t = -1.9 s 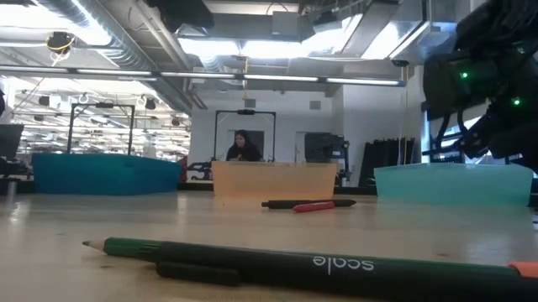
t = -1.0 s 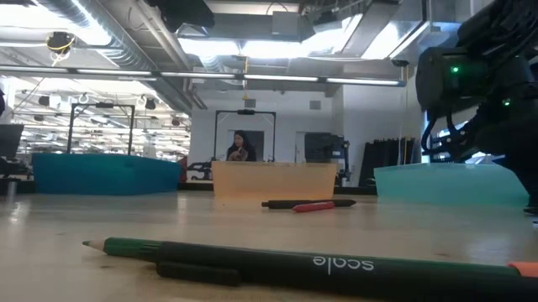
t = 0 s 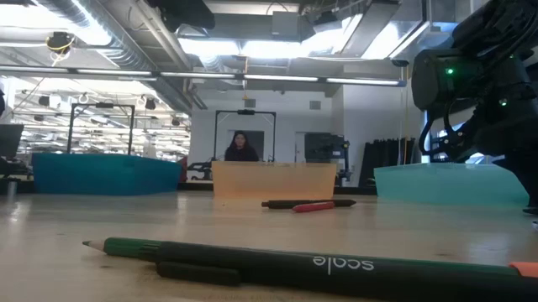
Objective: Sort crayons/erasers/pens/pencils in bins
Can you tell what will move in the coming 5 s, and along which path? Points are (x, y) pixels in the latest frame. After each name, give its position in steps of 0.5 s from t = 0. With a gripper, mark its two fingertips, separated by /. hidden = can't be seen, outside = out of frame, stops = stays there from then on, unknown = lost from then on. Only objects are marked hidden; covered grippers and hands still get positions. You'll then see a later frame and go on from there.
black pen: (536, 211) (527, 201) (477, 162) (431, 135) (415, 140) (416, 151) hidden hidden hidden hidden hidden
robot's left gripper: (213, 26)/(212, 22) (213, 26)/(212, 22) (213, 26)/(212, 22) (213, 27)/(212, 22) (214, 31)/(214, 28) (214, 31)/(214, 28) (214, 31)/(214, 28) (214, 32)/(214, 29) (203, 31)/(204, 26) (137, 67)/(143, 62) (73, 78)/(82, 74)
robot's right gripper: outside (528, 207)/(529, 207) (465, 163)/(466, 164) (397, 121)/(398, 122) (402, 134)/(405, 134) (413, 160)/(415, 160) (418, 179)/(420, 179) (415, 182)/(419, 182) (400, 153)/(404, 153) (362, 90)/(362, 93) (353, 66)/(351, 70)

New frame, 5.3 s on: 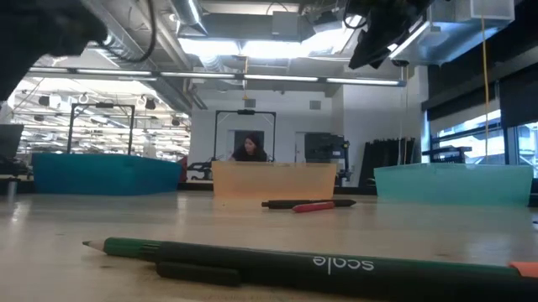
gray pen: hidden hidden hidden hidden hidden (41, 171) (136, 115) (200, 77) (209, 72) stops
robot's left gripper: outside outside outside outside outside (37, 166)/(37, 166) (157, 98)/(157, 98) (194, 82)/(194, 82) (201, 78)/(201, 78) stops
robot's right gripper: (354, 63)/(352, 67) (354, 63)/(352, 67) (354, 63)/(352, 67) (354, 63)/(352, 67) (354, 63)/(352, 67) (349, 59)/(347, 64) (323, 51)/(319, 59) (267, 49)/(261, 61) (238, 68)/(233, 79) (219, 59)/(214, 70) (214, 62)/(211, 67)

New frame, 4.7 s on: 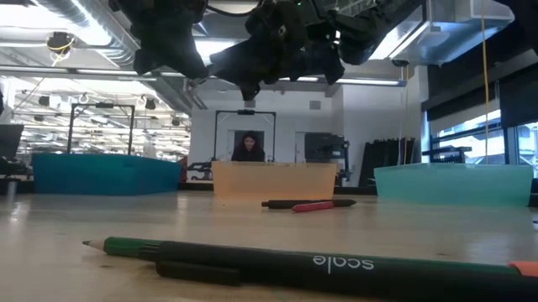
gray pen: (209, 72) (210, 72) (215, 72) (228, 72) (254, 76) (334, 98) (406, 132) (428, 157) hidden hidden hidden
robot's left gripper: (204, 78)/(204, 78) (204, 79)/(204, 79) (203, 81)/(206, 77) (201, 81)/(205, 73) (195, 46)/(199, 36) (197, 45)/(201, 36) (199, 45)/(203, 37) (212, 34)/(215, 25) (213, 34)/(216, 26) (208, 40)/(211, 32) (167, 64)/(171, 56)
robot's right gripper: (214, 58)/(210, 68) (213, 63)/(212, 66) (213, 63)/(212, 66) (216, 65)/(215, 68) (249, 65)/(248, 68) (333, 99)/(334, 100) (401, 129)/(403, 130) (421, 167)/(424, 168) (423, 175)/(426, 175) (420, 170)/(426, 171) (391, 106)/(393, 110)

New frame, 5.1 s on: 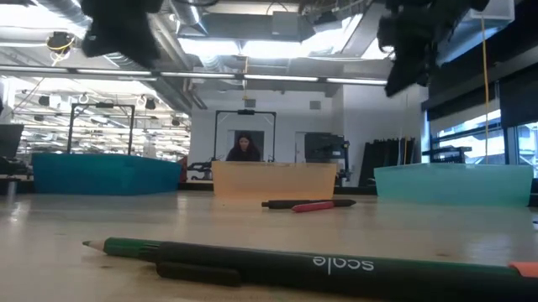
gray pen: hidden hidden hidden hidden hidden hidden hidden hidden hidden (215, 73) (240, 58)
robot's left gripper: (152, 68)/(156, 59) (20, 81)/(26, 71) outside outside outside outside outside outside (122, 93)/(122, 93) (213, 66)/(213, 66) (261, 28)/(261, 28)
robot's right gripper: (386, 91)/(387, 97) (366, 9)/(359, 21) outside/(357, 11) outside/(357, 11) outside/(357, 11) outside/(357, 11) outside/(357, 12) outside/(357, 12) (360, 0)/(354, 13) (317, 22)/(313, 34) (280, 42)/(276, 52)

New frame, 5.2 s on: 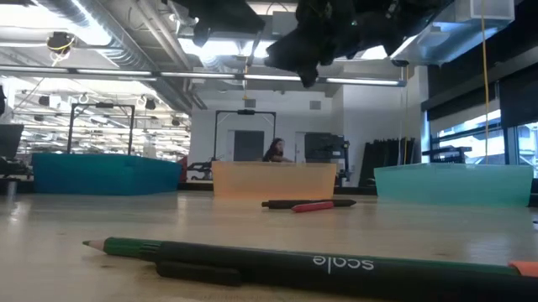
gray pen: (253, 50) (253, 50) (253, 50) (253, 50) (253, 50) (256, 53) (316, 80) (394, 123) hidden hidden hidden
robot's left gripper: (262, 27)/(262, 27) (262, 27)/(262, 27) (262, 28)/(262, 28) (262, 28)/(262, 28) (261, 29)/(262, 28) (259, 35)/(262, 29) (250, 37)/(254, 32) (250, 37)/(254, 33) (250, 37)/(254, 32) (250, 37)/(254, 32) (248, 41)/(252, 36)
robot's right gripper: (268, 52)/(266, 61) (258, 51)/(257, 59) (250, 55)/(249, 62) (250, 56)/(249, 59) (250, 55)/(249, 57) (251, 57)/(250, 59) (306, 83)/(306, 85) (406, 135)/(408, 136) (424, 169)/(426, 169) (421, 181)/(425, 181) (414, 170)/(422, 171)

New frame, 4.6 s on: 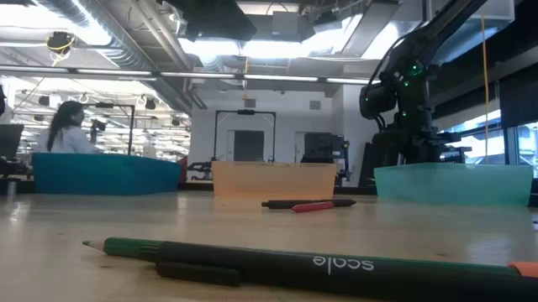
black pen: (308, 204) (308, 204) (308, 204) (308, 204) (308, 204) (313, 204) (322, 205) (321, 203) (315, 184) (293, 130) (241, 100)
robot's left gripper: (250, 37)/(254, 32) (246, 44)/(250, 39) (243, 77)/(245, 73) (249, 155)/(249, 154) (273, 188)/(274, 189) (278, 207)/(280, 209) (275, 211)/(277, 213) (275, 211)/(275, 212) (282, 180)/(282, 180) (271, 128)/(271, 128) (217, 88)/(217, 88)
robot's right gripper: (420, 181)/(426, 181) (408, 158)/(415, 160) (378, 79)/(379, 86) (376, 59)/(374, 67) stops

